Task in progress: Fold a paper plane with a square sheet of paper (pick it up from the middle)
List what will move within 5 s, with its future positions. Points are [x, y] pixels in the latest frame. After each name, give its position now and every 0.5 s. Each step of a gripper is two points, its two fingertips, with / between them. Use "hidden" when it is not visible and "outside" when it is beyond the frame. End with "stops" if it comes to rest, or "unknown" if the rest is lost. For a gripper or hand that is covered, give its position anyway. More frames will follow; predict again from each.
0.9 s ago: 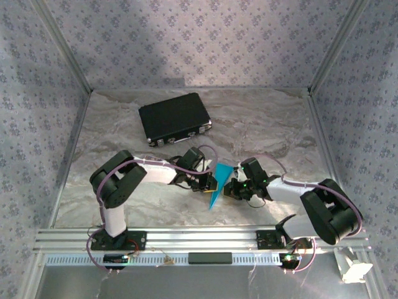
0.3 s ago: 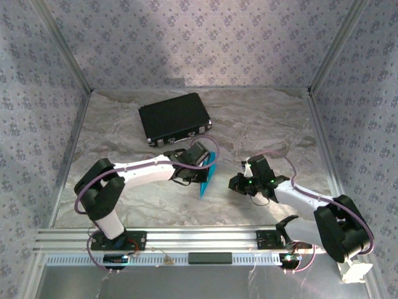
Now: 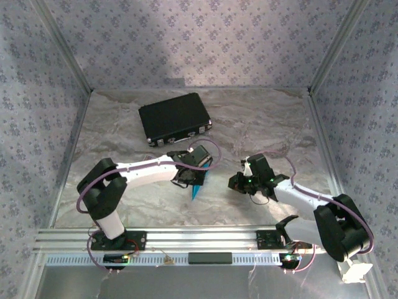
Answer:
robot's left gripper: [196, 180]/[196, 180] [196, 181]/[196, 181] [196, 182]/[198, 183] [196, 184]/[198, 184] [195, 185]/[198, 185] [195, 184]/[201, 185] [194, 184]/[201, 185] [193, 184]/[201, 184] [192, 180]/[203, 180] [169, 161]/[188, 160] [100, 159]/[122, 149]
robot's right gripper: [228, 185]/[229, 185] [228, 185]/[229, 186] [227, 186]/[228, 186] [227, 186]/[228, 187] [227, 187]/[228, 187] [227, 186]/[229, 187] [231, 181]/[233, 182] [233, 181]/[234, 182] [240, 174]/[243, 175] [261, 146]/[278, 151] [264, 148]/[284, 148]

